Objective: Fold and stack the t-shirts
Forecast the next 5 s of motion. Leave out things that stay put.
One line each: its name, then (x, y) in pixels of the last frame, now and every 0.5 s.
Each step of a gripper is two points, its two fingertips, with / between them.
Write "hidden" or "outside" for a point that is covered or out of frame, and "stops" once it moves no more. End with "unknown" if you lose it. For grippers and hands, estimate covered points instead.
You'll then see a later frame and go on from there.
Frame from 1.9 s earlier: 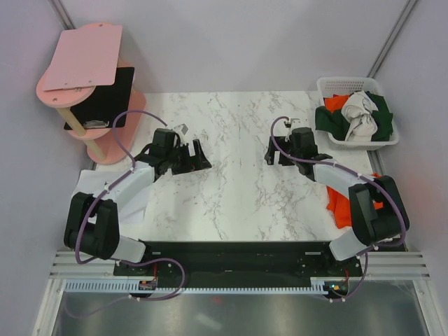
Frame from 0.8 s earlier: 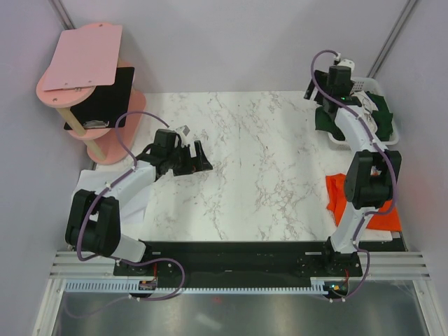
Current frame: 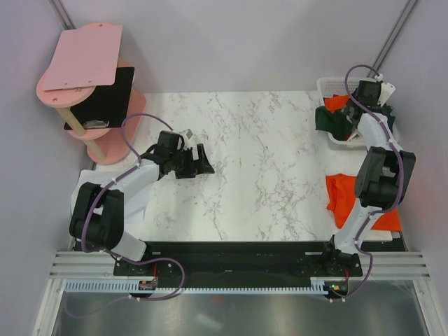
white and green printed t-shirt: (355, 118) (355, 118) (295, 125) (239, 136) (216, 161) (225, 162) (225, 162) (226, 159) (206, 152) (198, 160) (197, 163)
robot's left gripper: (196, 175)/(213, 171) (196, 175)/(214, 172) (196, 175)/(214, 172) (183, 163)/(203, 160) (174, 160)/(196, 156) (178, 169)/(198, 165) (182, 178)/(200, 173) (192, 170)/(192, 170) (188, 119)/(188, 119) (185, 153)/(206, 149) (168, 145)/(191, 140)
robot's right gripper: (353, 113)/(372, 125) (359, 122)/(359, 122) (306, 78)/(306, 78) (220, 117)/(220, 117) (237, 129)/(237, 129) (260, 138)/(283, 136) (263, 146)/(285, 144) (263, 149)/(286, 147) (250, 159)/(269, 156) (247, 163)/(266, 161) (246, 166)/(264, 164)

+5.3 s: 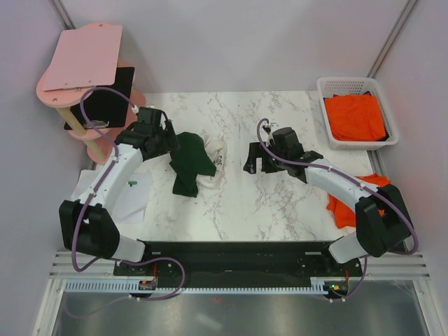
white and green printed t-shirt: (197, 162) (197, 162) (197, 162) (197, 162) (197, 162) (207, 157) (248, 134) (243, 150) (221, 185) (217, 186) (219, 181)
robot's left gripper: (155, 154)/(176, 147) (172, 148)/(172, 148) (159, 122)/(177, 115) (163, 146)/(181, 140) (173, 147)/(178, 146) (180, 142)/(180, 142) (262, 88)/(262, 88) (225, 146)/(225, 146) (182, 191)/(196, 188) (197, 184)/(218, 185) (218, 184)/(223, 185)
robot's right gripper: (245, 168)/(264, 166) (245, 171)/(263, 169) (245, 172)/(264, 171) (246, 174)/(264, 172) (247, 177)/(265, 175) (247, 177)/(265, 175) (277, 164)/(297, 169) (283, 166)/(303, 172) (256, 176)/(273, 177) (250, 174)/(267, 175) (253, 173)/(270, 174)

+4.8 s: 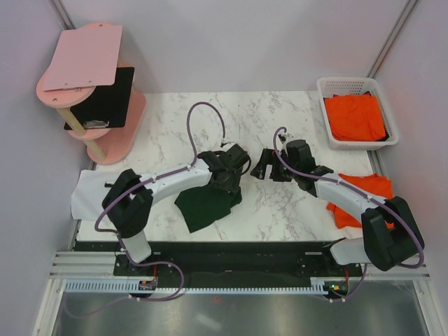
white and green printed t-shirt: (217, 186) (223, 173) (229, 159) (232, 152) (225, 163) (219, 173) (218, 175) (218, 175) (218, 175) (218, 175) (221, 177)
robot's left gripper: (213, 183)/(231, 187) (213, 181)/(213, 181) (227, 124)/(227, 124) (220, 78)/(220, 78) (190, 129)/(190, 129) (226, 136)/(226, 136) (227, 145)/(227, 145) (233, 141)/(233, 141) (234, 139)/(234, 139) (235, 139)/(235, 139) (220, 136)/(245, 141)
robot's right gripper: (252, 173)/(269, 174) (253, 173)/(271, 174) (264, 168)/(282, 172) (277, 166)/(294, 171) (257, 170)/(274, 169) (250, 161)/(263, 164) (240, 159)/(250, 159) (227, 168)/(237, 165) (225, 171)/(236, 168) (225, 169)/(225, 169) (238, 158)/(238, 158)

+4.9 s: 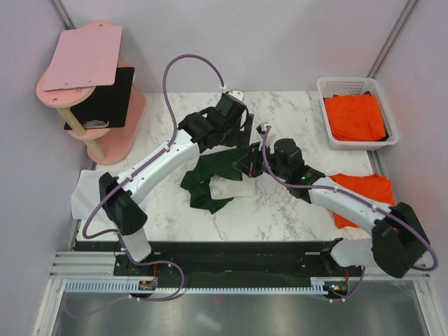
white and green printed t-shirt: (219, 178) (239, 173) (274, 173) (295, 179) (284, 178) (248, 163) (222, 148) (240, 168) (242, 176) stops
robot's left gripper: (222, 137)/(246, 141) (207, 142)/(233, 146) (202, 162)/(226, 167) (220, 177)/(241, 182) (180, 145)/(204, 142) (148, 156)/(172, 151) (151, 160)/(175, 155) (166, 162)/(189, 159) (191, 148)/(213, 147) (200, 152)/(207, 152) (204, 156)/(204, 156)
robot's right gripper: (233, 164)/(233, 164) (274, 129)/(274, 129) (337, 136)/(337, 136) (356, 134)/(356, 134) (266, 125)/(266, 125) (178, 119)/(178, 119) (246, 101)/(246, 101) (284, 143)/(284, 143) (287, 154)/(287, 154) (293, 155)/(293, 155) (293, 153)/(293, 153)

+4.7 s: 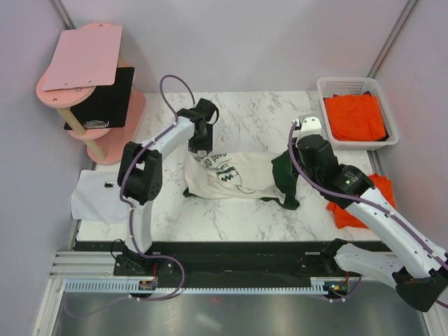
white and green printed t-shirt: (242, 176) (240, 173) (240, 174) (241, 184) (239, 186) (239, 186) (229, 178) (224, 175) (228, 181) (227, 182) (228, 177)
robot's left gripper: (198, 153)/(208, 153) (203, 153)/(203, 153) (182, 133)/(182, 133) (180, 225)/(184, 224) (173, 195)/(197, 188) (173, 188)/(193, 184) (182, 149)/(182, 149) (185, 178)/(185, 178) (177, 188)/(202, 183) (203, 152)/(226, 153) (213, 152)/(213, 152)
robot's right gripper: (293, 154)/(293, 154) (291, 153)/(291, 153) (288, 154)/(288, 154) (288, 158)/(288, 158) (284, 160)/(284, 160) (283, 160)/(283, 160) (285, 160)/(285, 160) (286, 161)/(286, 161) stops

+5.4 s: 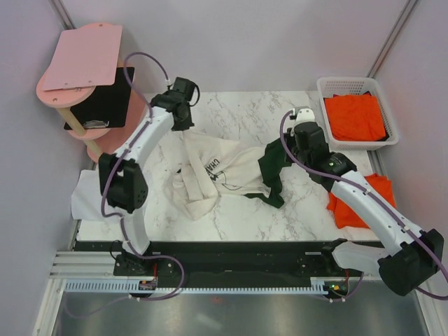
white and green printed t-shirt: (230, 170) (233, 176) (232, 181) (232, 181) (230, 177) (225, 165) (216, 141) (219, 119) (242, 172) (247, 194) (231, 193)
robot's left gripper: (184, 129)/(184, 129) (171, 173)/(171, 173) (165, 194)/(189, 188) (172, 191)/(194, 186) (186, 182)/(189, 181) (185, 163)/(185, 163) (154, 92)/(154, 92) (100, 77)/(100, 77) (68, 125)/(68, 125) (103, 127)/(103, 127) (164, 143)/(164, 143)
robot's right gripper: (287, 147)/(287, 147) (293, 155)/(293, 155) (292, 174)/(292, 174) (291, 175)/(291, 175) (291, 175)/(291, 175) (290, 173)/(290, 173) (282, 115)/(282, 115) (344, 72)/(344, 72) (410, 117)/(410, 117) (374, 94)/(374, 94) (269, 112)/(269, 112)

